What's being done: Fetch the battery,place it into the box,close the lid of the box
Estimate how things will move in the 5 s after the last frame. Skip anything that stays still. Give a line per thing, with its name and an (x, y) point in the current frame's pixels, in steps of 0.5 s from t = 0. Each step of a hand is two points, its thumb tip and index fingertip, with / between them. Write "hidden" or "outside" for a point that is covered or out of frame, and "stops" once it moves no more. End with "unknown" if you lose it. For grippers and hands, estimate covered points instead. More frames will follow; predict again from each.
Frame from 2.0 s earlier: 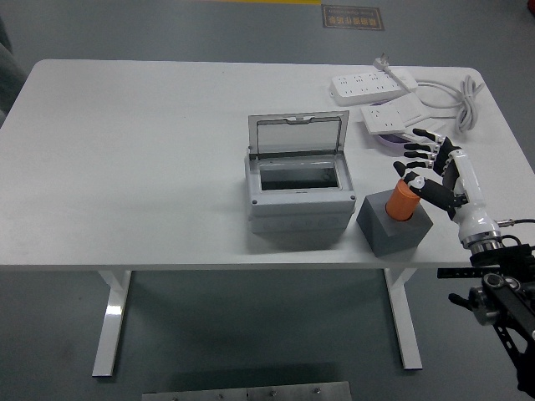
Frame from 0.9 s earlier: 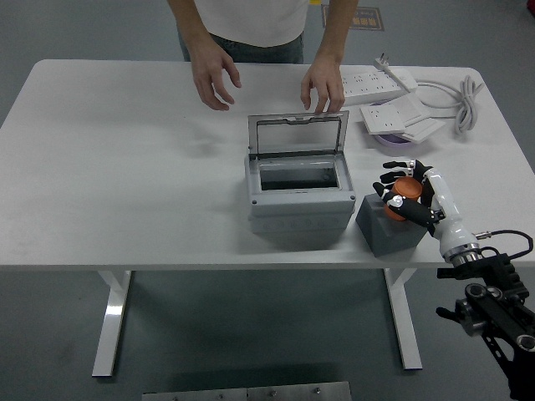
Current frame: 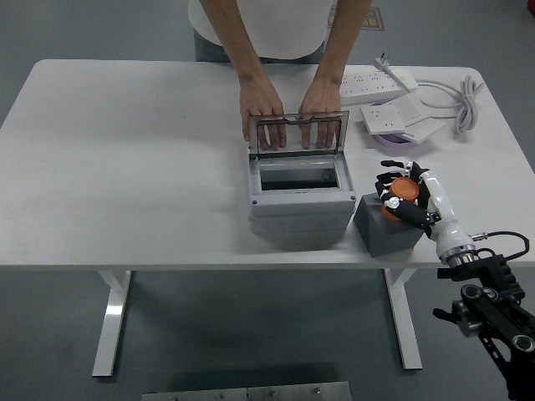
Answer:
orange cylindrical battery: (400, 200) (400, 200) (399, 200) (400, 203) (401, 202) (406, 183) (397, 156) (352, 144) (321, 152) (301, 161) (296, 165)
black and white robot hand: (378, 185)/(382, 164) (385, 180)/(381, 163) (384, 179)/(380, 164) (385, 179)/(380, 171) (385, 174)/(379, 171) (389, 157)/(383, 152) (375, 134)/(368, 129) (325, 133)/(316, 125) (289, 144)/(281, 137) (267, 154)/(259, 150) (261, 158)/(253, 156)
human hand on the right: (300, 123)/(305, 147) (296, 119)/(305, 147) (294, 113)/(304, 146) stops

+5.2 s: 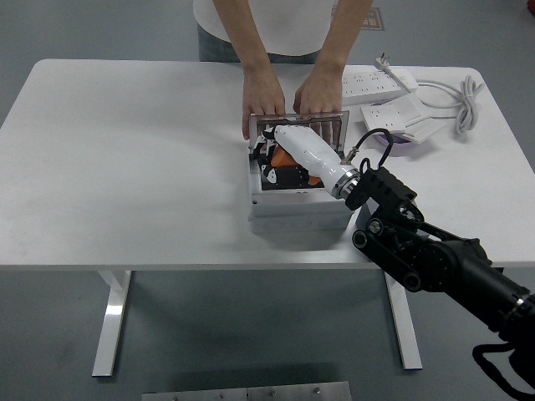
orange cylindrical battery: (296, 165) (301, 162) (303, 162) (298, 158) (293, 163) (292, 177) (292, 178) (292, 178) (291, 178) (300, 177) (307, 177)
black and white robot hand: (261, 159)/(252, 156) (266, 156)/(258, 155) (267, 155)/(260, 155) (268, 155)/(260, 156) (272, 155)/(264, 152) (278, 155)/(270, 145) (310, 138)/(302, 124) (315, 136)/(308, 132) (340, 89)/(327, 86) (332, 81)/(318, 78) (321, 85)/(307, 84)
human hand on the right: (295, 112)/(304, 146) (295, 112)/(304, 146) (295, 112)/(304, 146) (295, 112)/(304, 146) (306, 113)/(317, 138) (324, 114)/(339, 124) (360, 173)/(378, 184) (336, 168)/(354, 182) (308, 168)/(329, 187) (306, 151)/(322, 164) (305, 125)/(313, 144)

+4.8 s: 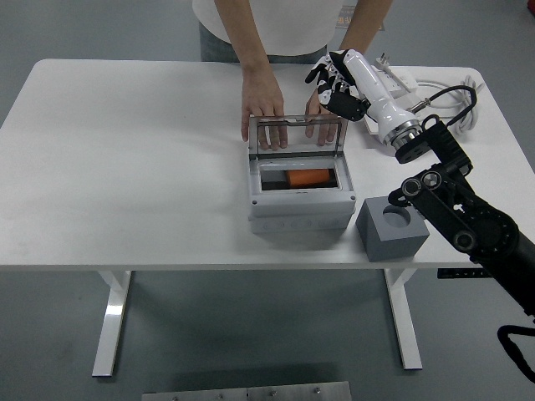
transparent box lid: (298, 136) (298, 136) (298, 136) (298, 136) (298, 139) (298, 149) (298, 152) (299, 158) (303, 193) stops
black and white robot hand: (321, 84)/(307, 81) (316, 88)/(308, 90) (304, 93)/(311, 99) (297, 99)/(305, 104) (296, 101)/(304, 105) (294, 104)/(303, 109) (294, 117)/(302, 118) (296, 123)/(304, 126) (297, 129)/(305, 130) (312, 121)/(323, 120) (381, 90)/(386, 92)
human hand on the left: (245, 140)/(264, 148) (245, 140)/(264, 148) (245, 140)/(264, 148) (245, 140)/(264, 148) (245, 140)/(264, 148) (245, 140)/(264, 148) (245, 140)/(264, 148) (245, 140)/(264, 148) (238, 133)/(255, 140) (116, 33)/(122, 28) outside
human hand on the right: (308, 135)/(321, 144) (301, 119)/(306, 144) (299, 119)/(303, 146) (298, 119)/(303, 146) (297, 120)/(303, 146) (297, 120)/(303, 146) (297, 120)/(303, 146) (297, 121)/(303, 146) (292, 120)/(297, 142) (203, 73)/(210, 82) (10, 18)/(16, 23)

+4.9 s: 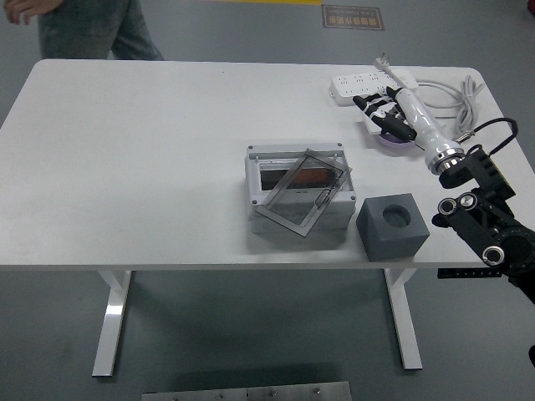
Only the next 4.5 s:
black and white robot hand: (355, 99)/(365, 99) (453, 66)/(443, 73) (489, 65)/(474, 68) (494, 80)/(499, 66) (474, 98)/(495, 69) (466, 107)/(505, 70) (482, 99)/(516, 71) (493, 95)/(514, 74) (501, 90)/(495, 79) (493, 91)/(458, 94)

